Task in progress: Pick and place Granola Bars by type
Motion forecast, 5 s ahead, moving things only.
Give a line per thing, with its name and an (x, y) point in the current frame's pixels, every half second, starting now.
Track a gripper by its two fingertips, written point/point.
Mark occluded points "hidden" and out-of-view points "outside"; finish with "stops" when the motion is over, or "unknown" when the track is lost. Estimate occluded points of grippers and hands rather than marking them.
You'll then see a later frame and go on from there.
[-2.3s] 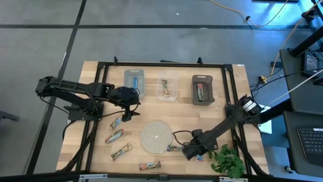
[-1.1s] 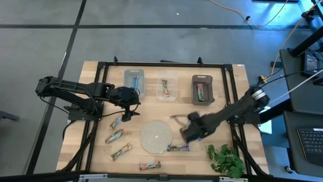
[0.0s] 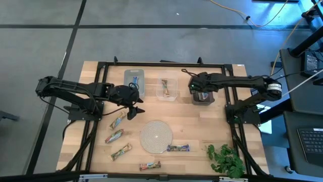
tan granola bar with white back: (117, 121) (117, 121) (117, 121) (117, 121) (117, 121) (117, 121) (118, 121) (118, 122) (128, 114) (148, 96) (163, 86)
robot's left gripper: (143, 103)/(145, 111) (143, 102)/(145, 111) (140, 99)/(143, 108) (117, 104)/(124, 110) (115, 113)/(123, 118) (115, 118)/(123, 122) (119, 121)/(124, 123) (121, 121)/(123, 122) (130, 113)/(132, 114) (151, 95)/(153, 96) (164, 78)/(166, 79)
robot's right gripper: (201, 88)/(202, 88) (198, 89)/(202, 88) (195, 86)/(200, 84) stops

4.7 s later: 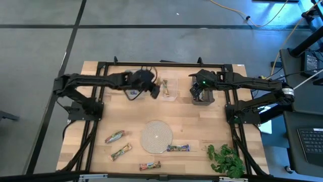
tan granola bar with white back: (158, 87) (167, 85) (170, 88) (171, 90) stops
robot's left gripper: (159, 85)/(160, 86) (166, 80)/(167, 81) (167, 83)/(169, 84) (167, 81)/(170, 84) (145, 94)/(147, 99) (126, 119)/(130, 126) (113, 128)/(118, 133) (114, 132)/(119, 137) (109, 135)/(113, 141) (110, 138)/(113, 141) (116, 138)/(117, 140)
robot's right gripper: (193, 86)/(197, 82) (193, 86)/(198, 83) (193, 86)/(198, 83) (193, 86)/(198, 83) (193, 86)/(198, 83) (193, 86)/(198, 83) (193, 86)/(198, 83) (193, 86)/(198, 83) (193, 86)/(198, 83) (193, 86)/(197, 83) (181, 92)/(183, 87)

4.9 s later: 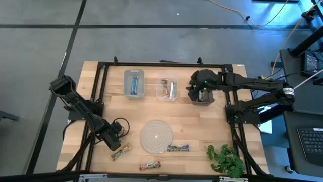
pink, green and blue granola bar: hidden (136, 119) (143, 111) (151, 102) (153, 98) (153, 97) (154, 96) (155, 96) (175, 89) (199, 92) (201, 94)
robot's left gripper: (112, 139)/(113, 141) (136, 120)/(137, 122) (154, 109)/(154, 111) (156, 101)/(156, 103) (156, 100)/(156, 102) (156, 100)/(156, 102) (156, 100)/(156, 102) (154, 97)/(155, 105) (151, 102)/(152, 110) (146, 111)/(147, 117) (132, 118)/(134, 125)
robot's right gripper: (186, 89)/(190, 84) (172, 97)/(173, 90) (166, 103)/(166, 95) (158, 103)/(158, 91) (152, 103)/(153, 92) (151, 102)/(151, 94) (151, 99)/(151, 95) (152, 98)/(152, 95) (173, 90)/(175, 88) (196, 86)/(198, 85) (197, 89)/(199, 88)

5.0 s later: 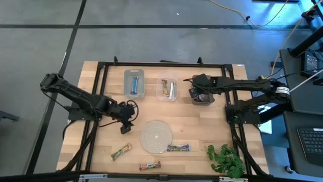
tan and green granola bar: (121, 152) (121, 152) (121, 152) hidden (121, 152) (120, 151) (121, 150) (131, 137) (142, 121) (156, 102) (164, 90)
robot's left gripper: (132, 118)/(134, 125) (123, 128)/(126, 135) (118, 140)/(122, 146) (117, 145)/(121, 152) (117, 147)/(121, 153) (119, 148)/(122, 154) (120, 148)/(121, 151) (130, 138)/(131, 140) (145, 117)/(146, 120) (157, 101)/(158, 104) (167, 82)/(168, 83)
robot's right gripper: (197, 89)/(199, 88) (198, 88)/(200, 87) (196, 89)/(201, 87) (196, 88)/(202, 86) (196, 88)/(202, 86) (196, 88)/(202, 86) (196, 87)/(201, 84) (182, 88)/(186, 84) (170, 97)/(171, 91) (169, 98)/(171, 92) (181, 93)/(183, 88)

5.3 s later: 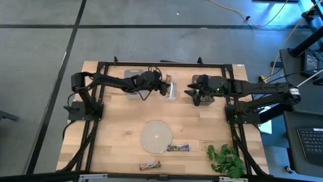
robot's left gripper: (169, 84)/(170, 85) (168, 85)/(169, 86) (168, 85)/(170, 86) (171, 80)/(174, 83) (164, 104)/(163, 111) (158, 130)/(155, 137) (151, 149)/(149, 158) (149, 159)/(148, 167) (147, 163)/(146, 171) (146, 164)/(145, 171) (146, 164)/(145, 168)
robot's right gripper: (185, 91)/(188, 86) (186, 94)/(189, 89) (187, 94)/(190, 89) (188, 95)/(190, 90) (187, 96)/(190, 90) (186, 97)/(189, 91) (184, 101)/(187, 95) (183, 106)/(186, 101) stops

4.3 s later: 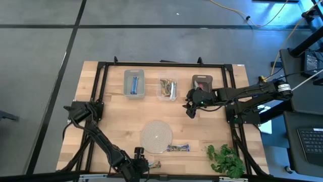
red and green granola bar: (150, 165) (149, 163) (148, 160) (149, 149) (155, 123) (171, 107) (174, 101) (174, 100) (175, 98) (179, 92) (195, 84)
robot's left gripper: (147, 163)/(146, 171) (146, 164)/(145, 170) (146, 164)/(145, 167) (144, 152)/(145, 155) (148, 122)/(149, 126) (165, 106)/(165, 110) (170, 99)/(170, 103) (170, 98)/(170, 101) (170, 97)/(170, 101) (163, 94)/(163, 102) (156, 93)/(156, 101)
robot's right gripper: (183, 106)/(186, 101) (183, 106)/(186, 101) (183, 106)/(186, 101) (183, 108)/(185, 103) (174, 115)/(173, 107) (172, 112)/(172, 104) (171, 106)/(171, 97) (173, 103)/(173, 97) (173, 101)/(173, 98) (177, 90)/(178, 88) (193, 82)/(195, 80)

